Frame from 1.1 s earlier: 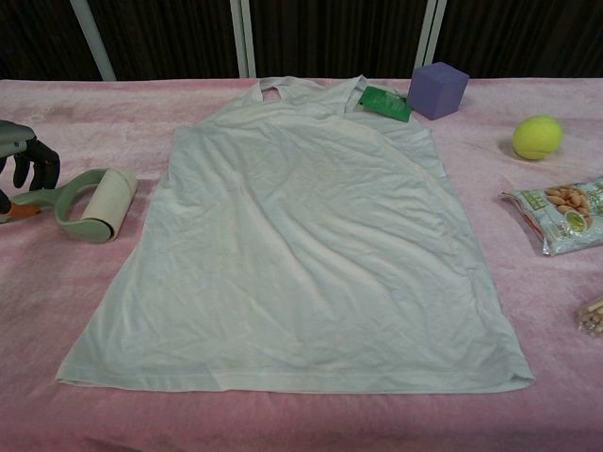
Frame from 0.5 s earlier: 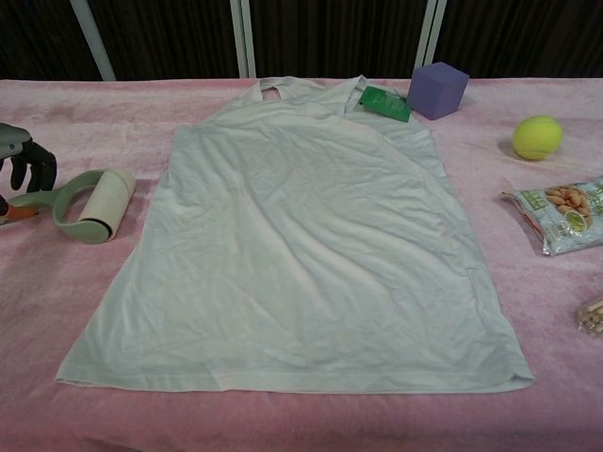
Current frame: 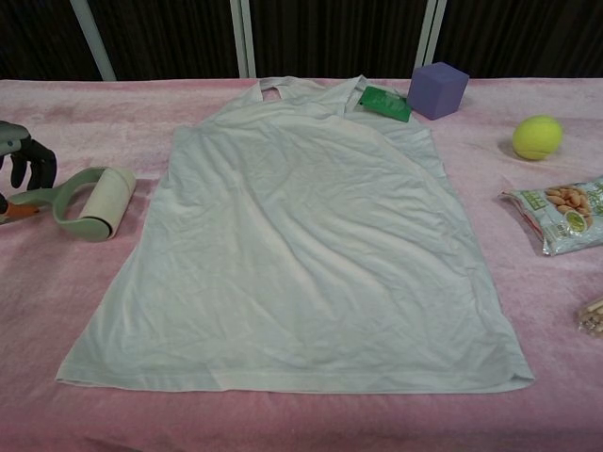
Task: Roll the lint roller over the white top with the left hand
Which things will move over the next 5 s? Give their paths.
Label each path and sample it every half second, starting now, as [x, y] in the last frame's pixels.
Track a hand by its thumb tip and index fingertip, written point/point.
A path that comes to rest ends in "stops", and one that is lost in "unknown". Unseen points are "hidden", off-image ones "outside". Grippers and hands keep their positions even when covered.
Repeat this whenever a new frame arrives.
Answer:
green lint roller: [70, 202] [66, 173] [91, 144] [179, 164] [203, 194] [239, 208] [301, 209] [269, 209] [190, 201] [252, 208] [312, 218]
five-fingered robot hand: [39, 209]/[46, 190] [38, 186]/[40, 165] [64, 157]/[64, 134] [152, 167]/[159, 146] [181, 194]/[190, 175] [220, 207]/[228, 187] [286, 205]/[293, 186] [248, 207]/[255, 187] [167, 196]/[176, 177] [234, 204]/[242, 185] [288, 216]/[298, 196]

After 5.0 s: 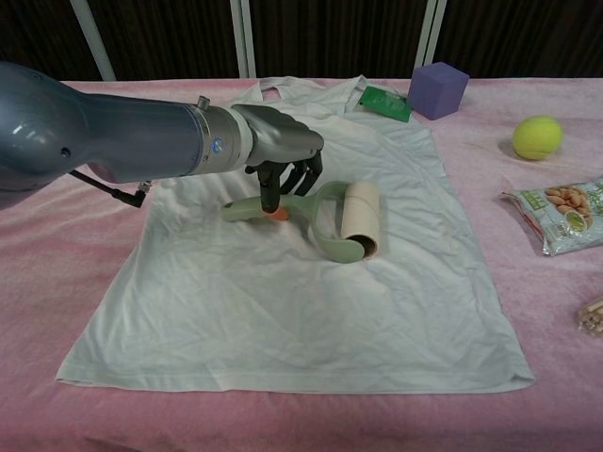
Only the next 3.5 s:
green lint roller: [312, 218] [265, 210] [144, 182] [75, 173] [58, 188] [70, 206] stops
five-fingered robot hand: [288, 216]/[298, 196] [238, 207]/[249, 187] [123, 179]/[134, 159] [36, 178]/[45, 157] [16, 193]/[25, 172] [35, 212]/[56, 183] [23, 219]/[87, 157] outside

